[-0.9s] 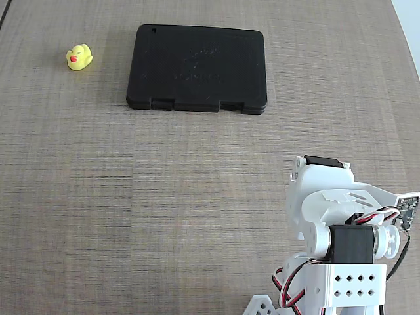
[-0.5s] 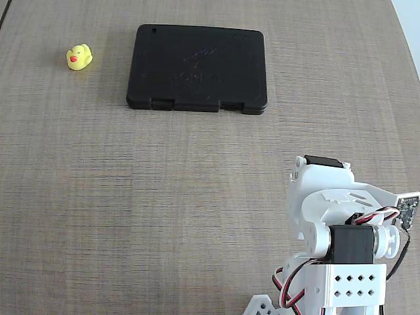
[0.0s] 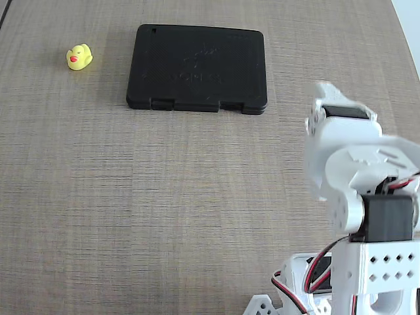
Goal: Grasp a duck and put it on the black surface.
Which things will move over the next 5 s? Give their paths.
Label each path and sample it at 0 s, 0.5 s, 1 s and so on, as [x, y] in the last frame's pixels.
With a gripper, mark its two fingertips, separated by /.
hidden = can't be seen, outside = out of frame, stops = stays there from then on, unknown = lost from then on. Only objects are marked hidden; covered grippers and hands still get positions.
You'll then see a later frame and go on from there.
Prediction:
yellow rubber duck: [79, 57] [79, 57] hidden hidden hidden hidden hidden hidden hidden [209, 31] [204, 42]
gripper: [304, 110]/[308, 85] [141, 69]/[127, 37] [64, 95]/[48, 71] [65, 83]/[51, 60] [80, 71]/[68, 48] [79, 72]/[67, 49] [85, 70]/[77, 55] [84, 67]/[82, 63] [92, 60]/[89, 55] [202, 40]/[201, 35] [202, 47]/[202, 42]

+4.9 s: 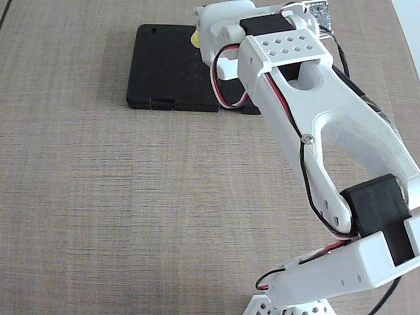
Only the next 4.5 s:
yellow rubber duck: [205, 37] [199, 62] [195, 53] [198, 57] [197, 53] stops
gripper: [204, 43]/[204, 38] [199, 68]/[198, 64] [198, 63]/[194, 45] [214, 69]/[213, 63] [236, 99]/[236, 98] [280, 104]/[280, 104] [299, 130]/[299, 129] [299, 170]/[299, 170] [299, 172]/[299, 171] unknown

